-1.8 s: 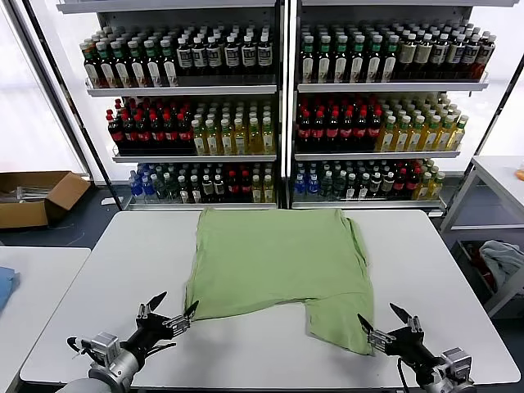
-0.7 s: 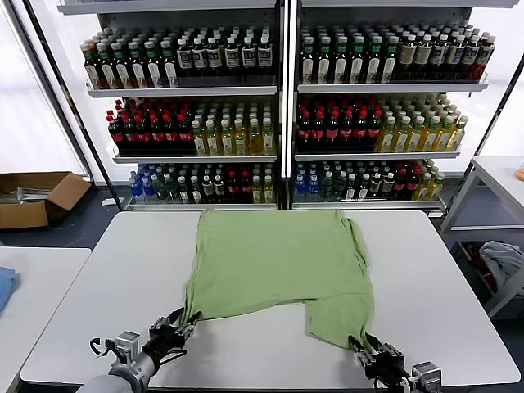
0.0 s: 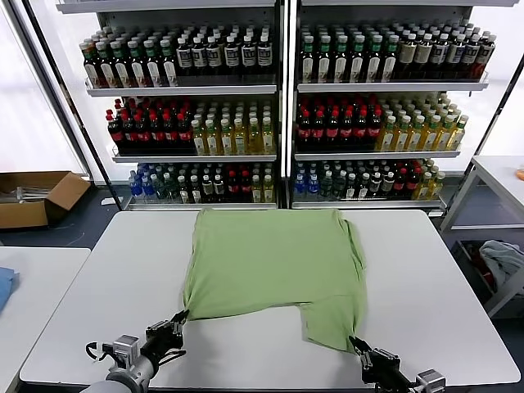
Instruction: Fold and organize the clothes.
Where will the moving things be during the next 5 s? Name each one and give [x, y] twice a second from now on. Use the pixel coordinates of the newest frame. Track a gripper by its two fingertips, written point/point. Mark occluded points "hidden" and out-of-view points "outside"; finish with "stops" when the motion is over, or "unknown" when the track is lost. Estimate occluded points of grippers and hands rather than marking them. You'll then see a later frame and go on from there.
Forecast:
green polo shirt: [278, 268] [271, 278] [266, 273] [261, 269] [258, 266] [256, 263] [255, 261] [255, 261] [255, 262] [256, 274] [255, 297]
robot's left gripper: [185, 311]/[186, 311] [167, 323]/[169, 323] [151, 328]/[153, 328] [150, 301]/[151, 301] [158, 277]/[160, 278] [156, 273]/[162, 273] [137, 281]/[161, 281] [145, 297]/[170, 296] [158, 299]/[165, 299] [156, 313]/[158, 313] [142, 351]/[145, 351]
robot's right gripper: [348, 345]/[346, 346] [343, 359]/[341, 360] [343, 329]/[341, 330] [339, 279]/[337, 280] [325, 256]/[323, 257] [325, 247]/[314, 252] [351, 265]/[325, 275] [346, 291]/[325, 298] [339, 298]/[334, 300] [345, 313]/[342, 314] [351, 347]/[347, 349]

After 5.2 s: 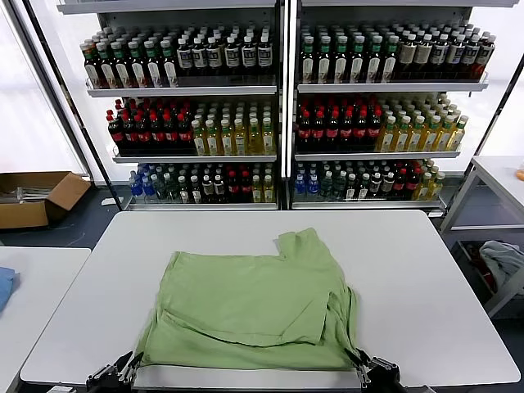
green polo shirt: [254, 308] [254, 309] [254, 309] [254, 309] [254, 309] [253, 308] [252, 306] [250, 307] [249, 318] [247, 329] [247, 329]
robot's left gripper: [130, 353]/[141, 353] [107, 316]/[140, 320] [132, 273]/[162, 279] [150, 254]/[175, 260] [162, 252]/[185, 257] [178, 257]/[187, 259] [180, 253]/[181, 253] [168, 245]/[169, 246] [153, 274]/[154, 275] [141, 301]/[150, 304] [112, 306]/[143, 309]
robot's right gripper: [357, 341]/[346, 347] [365, 276]/[338, 287] [337, 238]/[313, 247] [322, 233]/[300, 241] [318, 237]/[302, 243] [310, 240]/[307, 241] [310, 233]/[308, 233] [315, 240]/[314, 241] [324, 287]/[323, 287] [353, 296]/[341, 299] [412, 271]/[382, 276]

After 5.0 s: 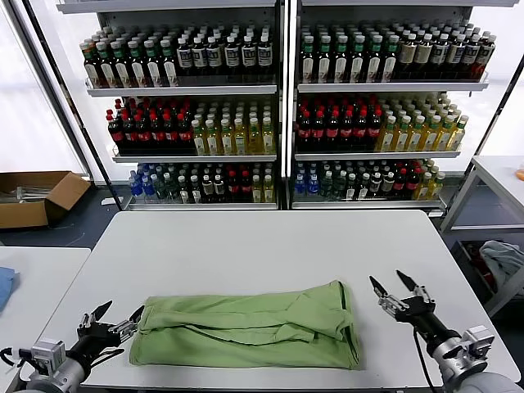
green polo shirt: [247, 329] [247, 329] [250, 329] [201, 329] [158, 326] [167, 326] [186, 328] [193, 330] stops
robot's left gripper: [112, 306]/[143, 309] [131, 326]/[162, 322] [151, 334]/[162, 333] [109, 328]/[111, 328] [41, 283]/[44, 283] [144, 288]/[146, 288] [207, 314]/[210, 315] [221, 309]/[240, 313] [147, 292]/[179, 291] [134, 312]/[166, 309] [155, 321]/[170, 320]
robot's right gripper: [412, 271]/[382, 276] [428, 267]/[396, 272] [426, 261]/[394, 266] [416, 260]/[385, 266] [413, 262]/[382, 268] [410, 264]/[379, 271] [404, 266]/[374, 273] [397, 268]/[366, 274] [392, 272]/[361, 279] [396, 270]/[366, 278] [399, 266]/[369, 273]

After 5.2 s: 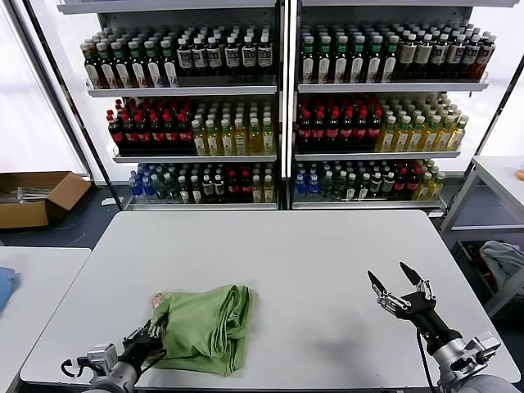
green polo shirt: [197, 330] [102, 309] [45, 274] [115, 289] [182, 295] [230, 296] [228, 296] [224, 296] [258, 294] [287, 291] [287, 291]
robot's left gripper: [159, 319]/[167, 318] [84, 301]/[87, 300] [11, 242]/[15, 242] [143, 280]/[146, 280] [229, 287]/[231, 286] [248, 258]/[263, 252] [194, 244]/[220, 235] [165, 246]/[192, 236] [163, 249]/[190, 239] [163, 252]/[189, 241] [161, 255]/[187, 244]
robot's right gripper: [399, 264]/[369, 272] [396, 261]/[366, 269] [396, 260]/[366, 268] [399, 260]/[369, 268] [389, 267]/[358, 276] [339, 276]/[311, 283] [278, 290]/[252, 296] [267, 294]/[257, 297] [314, 288]/[311, 289] [343, 269]/[327, 275] [327, 271]/[299, 280]

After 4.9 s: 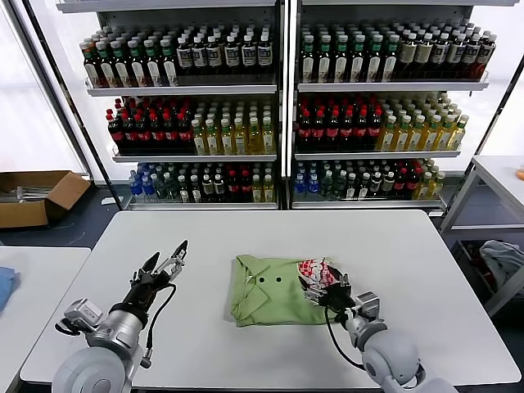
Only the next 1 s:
robot's right gripper: [328, 268]/[300, 278] [334, 275]/[305, 282] [357, 248]/[326, 252]

